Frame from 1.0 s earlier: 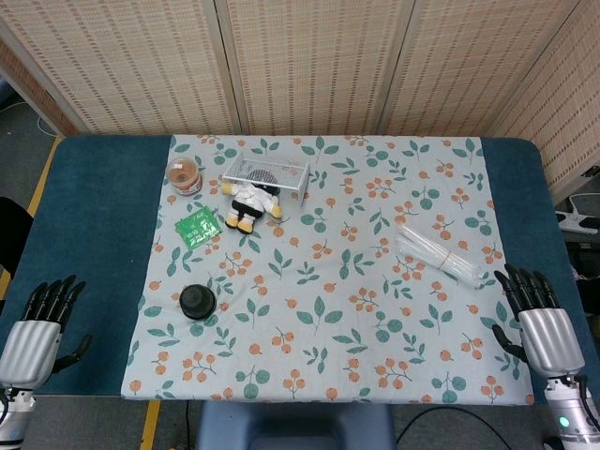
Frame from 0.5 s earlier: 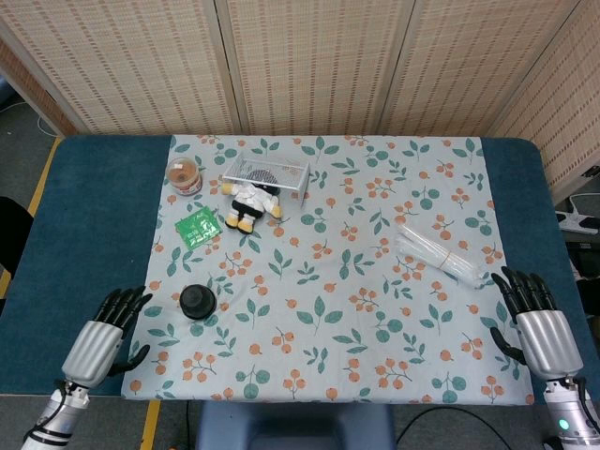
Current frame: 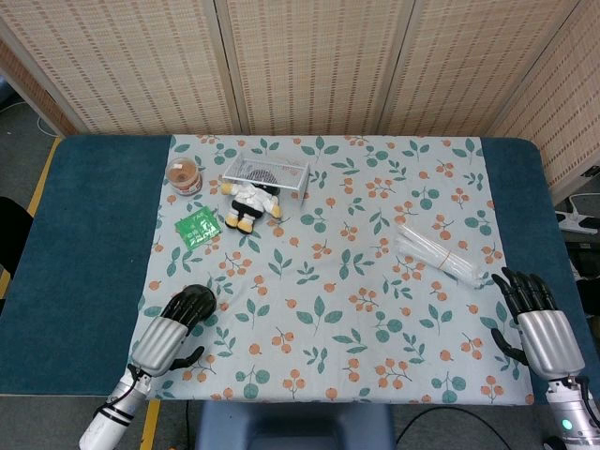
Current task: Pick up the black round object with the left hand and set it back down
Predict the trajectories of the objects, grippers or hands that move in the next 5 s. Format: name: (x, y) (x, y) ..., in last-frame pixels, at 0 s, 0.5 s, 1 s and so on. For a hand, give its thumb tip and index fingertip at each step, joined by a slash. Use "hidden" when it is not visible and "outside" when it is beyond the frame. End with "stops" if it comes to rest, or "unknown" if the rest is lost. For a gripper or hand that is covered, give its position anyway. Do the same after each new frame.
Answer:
black dice cup cover: (197, 301) (197, 300) (196, 294) (195, 292) (191, 290) (190, 284) (187, 278) (181, 269) (152, 263) (193, 294) (199, 307)
black round dice cup base: (199, 302) (198, 301) (197, 296) (196, 293) (193, 291) (194, 284) (192, 276) (186, 268) (158, 268) (195, 295) (200, 308)
left robot hand: (202, 348)/(210, 296) (203, 337)/(212, 290) (201, 323)/(210, 279) (202, 315)/(208, 280) (195, 307)/(205, 282) (193, 302)/(199, 279) (187, 295)/(180, 275) (178, 289)/(172, 266) (156, 281)/(157, 247) (196, 313)/(208, 284) (203, 326)/(218, 297)
right robot hand: (492, 329)/(492, 275) (492, 330)/(492, 276) (491, 332)/(489, 278) (489, 336)/(487, 280) (487, 337)/(484, 282) (485, 339)/(481, 284) (483, 340)/(477, 287) (483, 341)/(476, 287) stops

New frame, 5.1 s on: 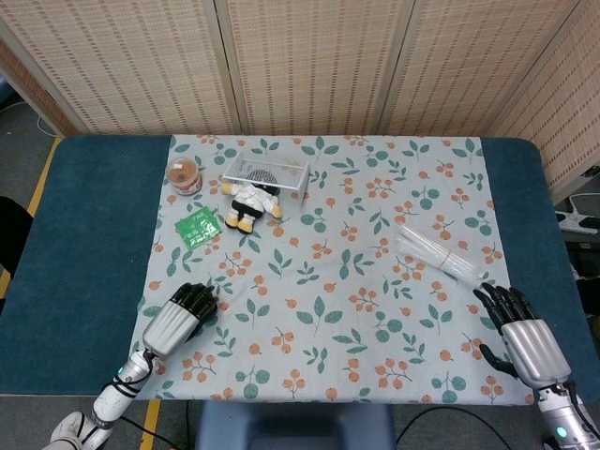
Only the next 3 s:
black dice cup cover: (199, 308) (198, 319) (198, 322) (198, 322) (196, 322) (194, 316) (172, 301)
black round dice cup base: (200, 309) hidden (198, 323) stops
left robot hand: (202, 327)/(217, 298) (205, 341)/(225, 307) (201, 352)/(218, 314) (200, 348)/(211, 308) (198, 343)/(207, 306) (193, 337)/(203, 302) (174, 321)/(181, 290)

